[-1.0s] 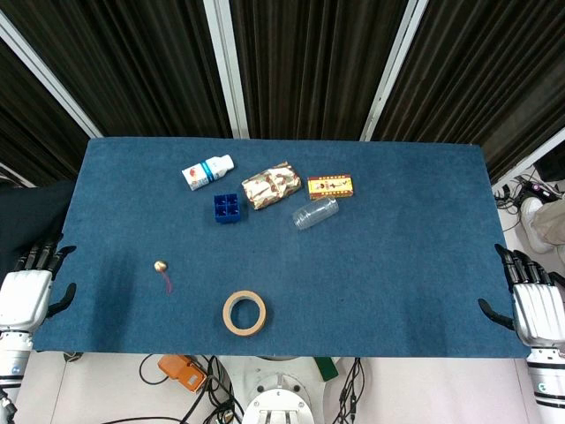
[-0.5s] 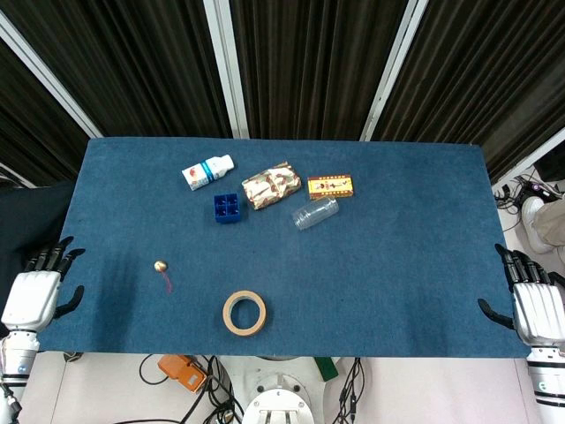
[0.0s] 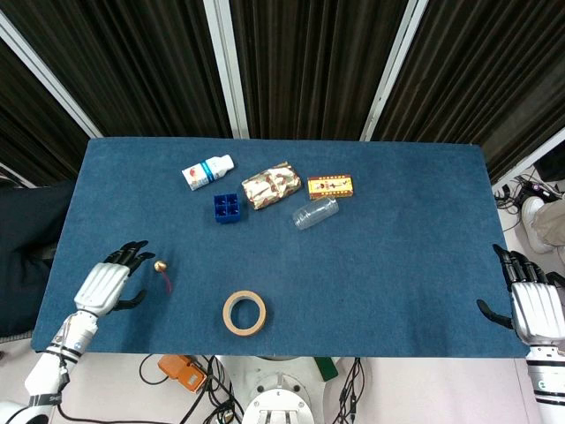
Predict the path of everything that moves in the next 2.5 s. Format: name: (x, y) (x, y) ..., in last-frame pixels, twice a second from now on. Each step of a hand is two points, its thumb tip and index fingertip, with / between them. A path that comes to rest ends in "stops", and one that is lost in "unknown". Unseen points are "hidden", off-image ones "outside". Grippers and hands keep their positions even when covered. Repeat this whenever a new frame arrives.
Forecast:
left robot hand: (144, 291)/(154, 255) (154, 272)/(162, 240) (145, 273)/(153, 248) (152, 278)/(158, 257) (157, 278)/(163, 261) (160, 271)/(163, 259)

